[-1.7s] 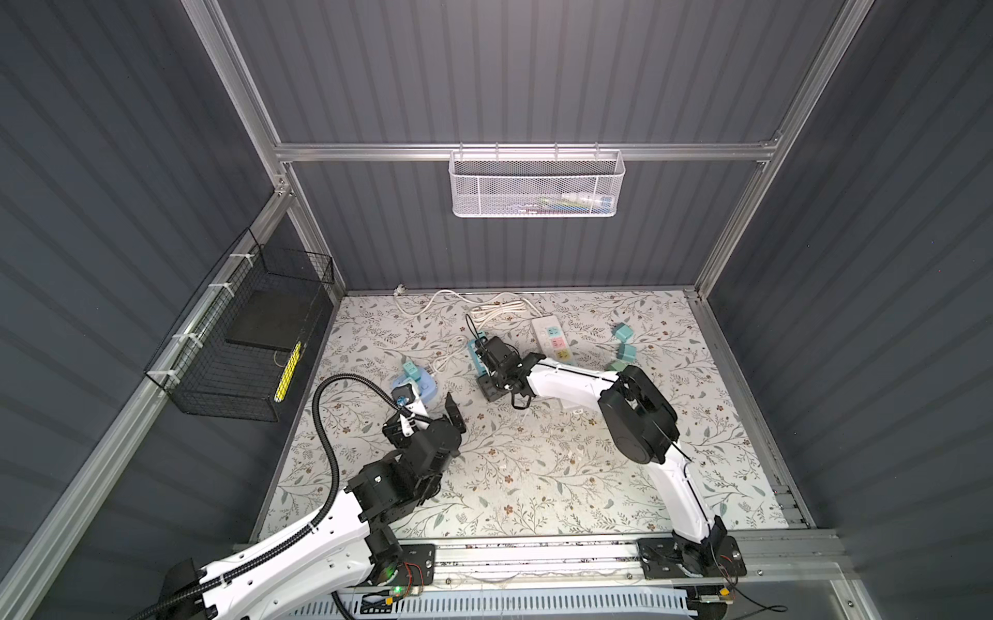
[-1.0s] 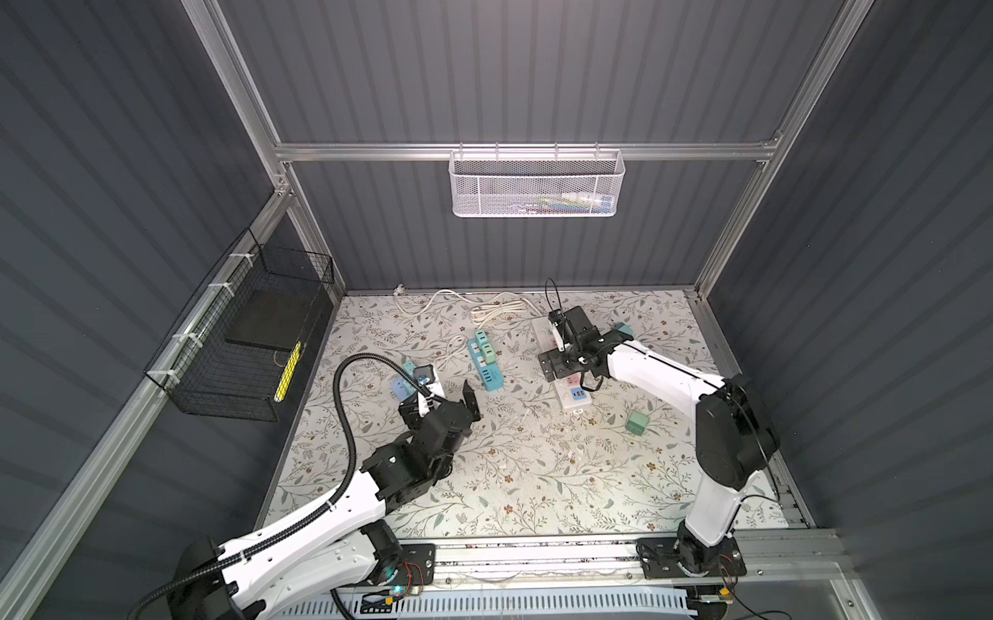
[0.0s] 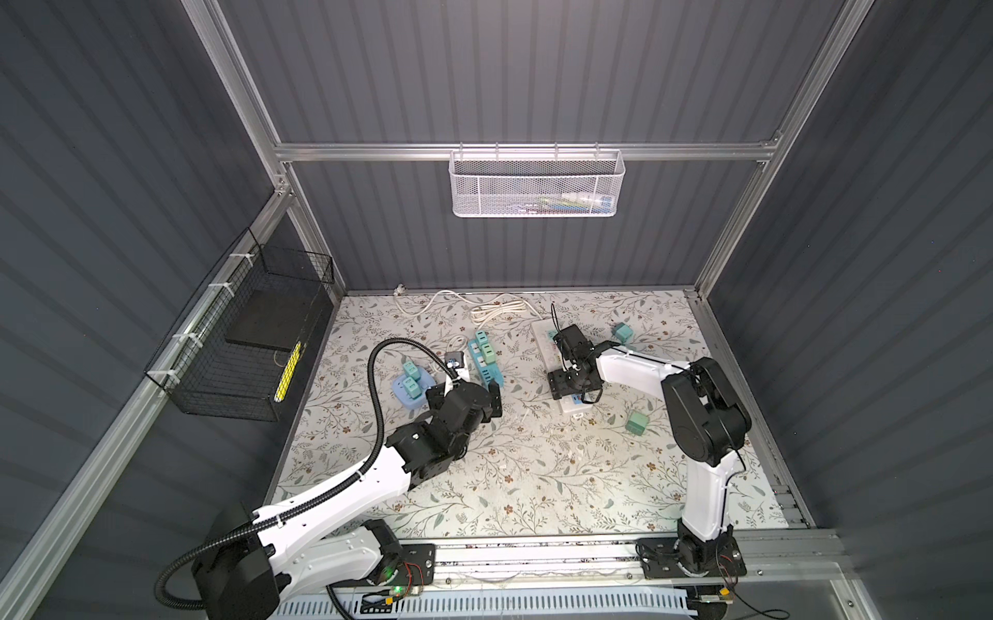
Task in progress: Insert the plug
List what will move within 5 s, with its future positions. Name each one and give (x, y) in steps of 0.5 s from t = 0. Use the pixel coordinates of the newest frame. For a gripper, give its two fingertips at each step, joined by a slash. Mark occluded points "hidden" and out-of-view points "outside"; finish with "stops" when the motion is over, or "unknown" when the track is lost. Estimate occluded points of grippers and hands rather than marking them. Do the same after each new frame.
white power strip: (560, 367) (554, 382) (548, 396) (545, 406) stops
green cube plug: (636, 422) (636, 422) (636, 423) (636, 423) (634, 425) (633, 423) hidden hidden hidden (593, 429) hidden
robot's left gripper: (451, 384)/(494, 382) (449, 384)/(492, 381) (449, 384)/(492, 381) (465, 389)/(507, 390) (469, 388)/(510, 390) (469, 385)/(510, 388) (469, 385)/(510, 387) (477, 385)/(518, 388) (500, 376)/(536, 382) (584, 398)/(604, 424) (589, 413)/(600, 442)
robot's right gripper: (552, 391)/(579, 385) (534, 431)/(565, 424) (565, 401)/(603, 402) (627, 411)/(661, 424) (625, 411)/(655, 423) (626, 419)/(643, 426) (606, 423)/(623, 428) (586, 443)/(612, 452) (579, 417)/(605, 426) (647, 388)/(677, 403) (640, 392)/(668, 405)

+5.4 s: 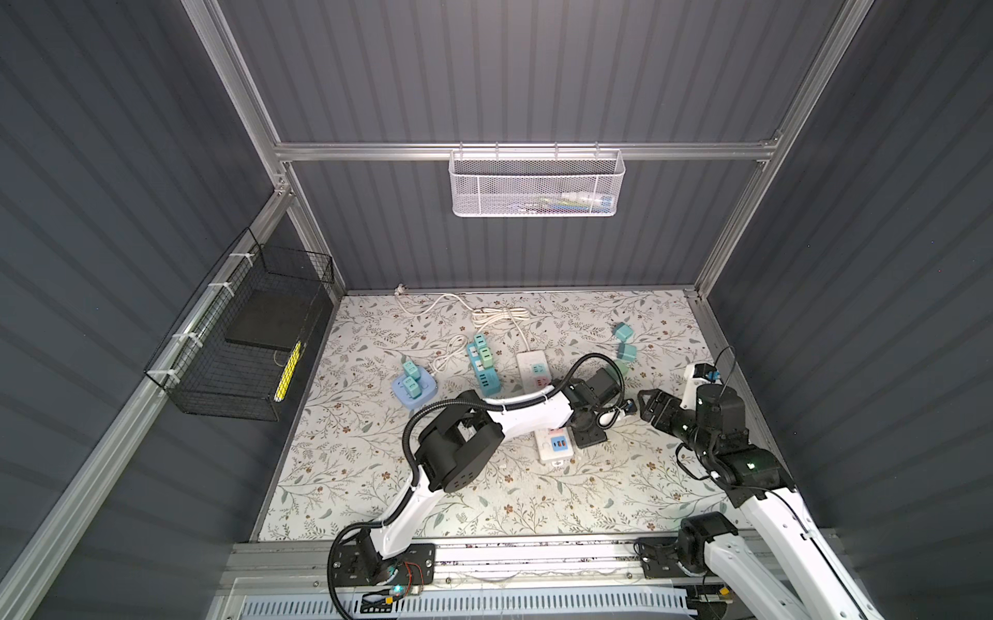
green cube plug: hidden hidden hidden (592, 391) (590, 392) (586, 392) (572, 388) (553, 381) (548, 375) (542, 370) hidden
robot's left gripper: (591, 421)/(598, 443) (592, 425)/(597, 441) (591, 413)/(600, 428) (589, 390)/(600, 404) (589, 392)/(599, 406) (586, 389)/(596, 403) (526, 369)/(555, 390) (453, 387)/(492, 392) (443, 389)/(485, 393) stops
robot's right gripper: (640, 394)/(667, 406) (640, 395)/(666, 406) (630, 401)/(650, 410) (604, 393)/(619, 397) (589, 395)/(598, 396) (588, 392)/(594, 393) (572, 385)/(579, 385) (545, 367)/(553, 367) (539, 362)/(547, 361) stops

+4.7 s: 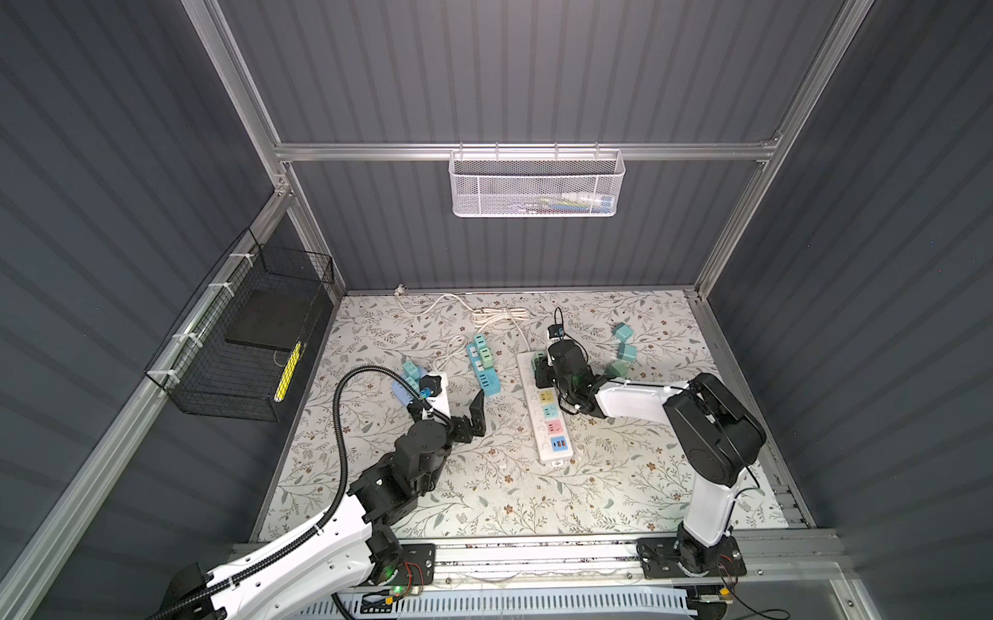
robot's left gripper: (440, 389)/(483, 393) (440, 390)/(483, 394) (439, 391)/(482, 395) (440, 387)/(484, 391) (447, 386)/(490, 392) (450, 386)/(493, 392) (458, 385)/(500, 392) (462, 383)/(504, 391) (463, 383)/(505, 391) (467, 383)/(509, 391) (476, 389)/(517, 396)
robot's right gripper: (535, 362)/(543, 361) (527, 363)/(536, 360) (527, 365)/(536, 363) (523, 377)/(544, 371) (536, 353)/(557, 350) (537, 358)/(559, 354) (616, 347)/(643, 358) (609, 363)/(633, 374) (613, 369)/(627, 376) (614, 378)/(628, 384) (593, 413)/(609, 417)

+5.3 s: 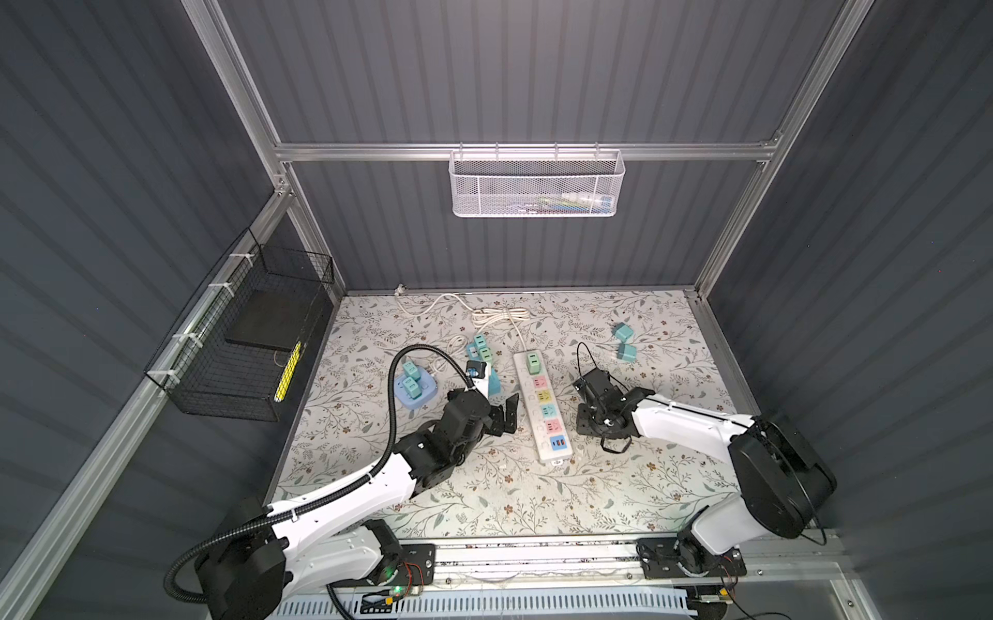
green cube plug: hidden hidden hidden hidden hidden hidden (583, 420) (576, 414) (573, 408) (571, 398) (559, 388)
robot's left gripper: (478, 390)/(518, 397) (486, 389)/(525, 397) (491, 388)/(530, 398) (544, 402)/(575, 416) (571, 422)/(596, 440) (575, 433)/(589, 444) (571, 423)/(584, 435) (567, 407)/(580, 421) (564, 406)/(578, 420) (529, 389)/(567, 415) (430, 412)/(472, 400)
robot's right gripper: (581, 423)/(598, 425) (581, 433)/(598, 436) (572, 434)/(595, 440) (603, 408)/(629, 419) (635, 411)/(661, 426) (638, 414)/(664, 429) (631, 409)/(653, 419) (585, 403)/(598, 403) (566, 406)/(574, 405) (568, 396)/(575, 394) (553, 384)/(562, 384)

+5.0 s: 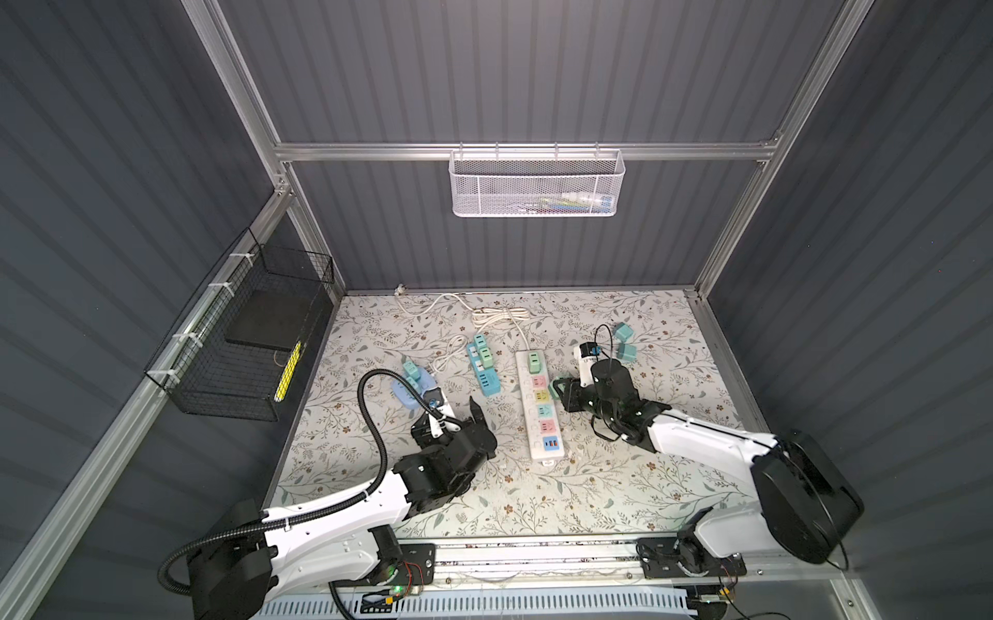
green cube plug: (559, 388) (543, 377) hidden hidden hidden hidden hidden hidden (534, 375) stops
robot's left gripper: (430, 412)/(472, 400) (416, 423)/(457, 407) (414, 422)/(454, 406) (411, 420)/(453, 405) (409, 420)/(450, 405) (408, 421)/(450, 406) (411, 415)/(453, 400) (420, 407)/(463, 395) (423, 408)/(466, 397) (448, 400)/(491, 396) (475, 393)/(517, 398)
robot's right gripper: (553, 384)/(562, 384) (537, 372)/(546, 371) (535, 371)/(545, 370) (533, 372)/(543, 371) (530, 370)/(540, 370) (529, 372)/(539, 371) (524, 365)/(549, 361) (535, 358)/(558, 356) (540, 364)/(564, 361) (599, 342)/(627, 346) (618, 349)/(643, 355)

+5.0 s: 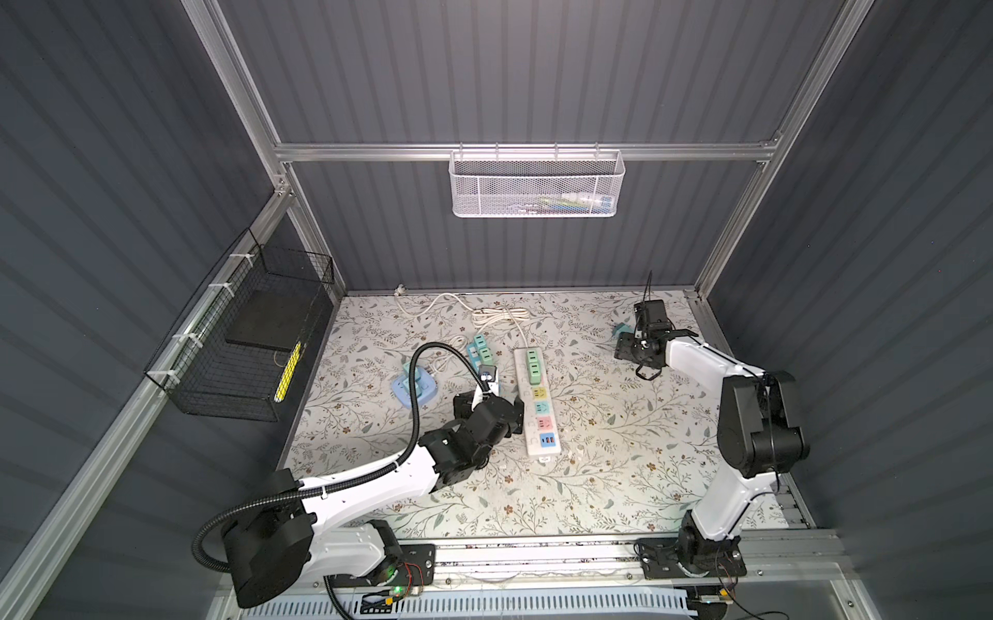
teal cube plug: hidden (627, 353) (627, 353) (627, 353) hidden hidden hidden (585, 432) (586, 432) (586, 431) hidden
robot's left gripper: (475, 393)/(517, 398) (484, 390)/(525, 397) (485, 389)/(525, 397) (484, 388)/(525, 395) (482, 387)/(523, 394) (484, 385)/(525, 393) (494, 387)/(535, 394) (513, 380)/(551, 392) (537, 388)/(567, 403) (564, 401)/(590, 421) (570, 422)/(594, 440)
robot's right gripper: (618, 349)/(643, 355) (621, 346)/(645, 354) (618, 348)/(640, 356) (617, 347)/(636, 354) (617, 351)/(633, 357) (585, 383)/(602, 384) (576, 436)/(595, 434) (586, 439)/(607, 437) (598, 442)/(615, 443) (603, 415)/(624, 419) (638, 404)/(668, 416)

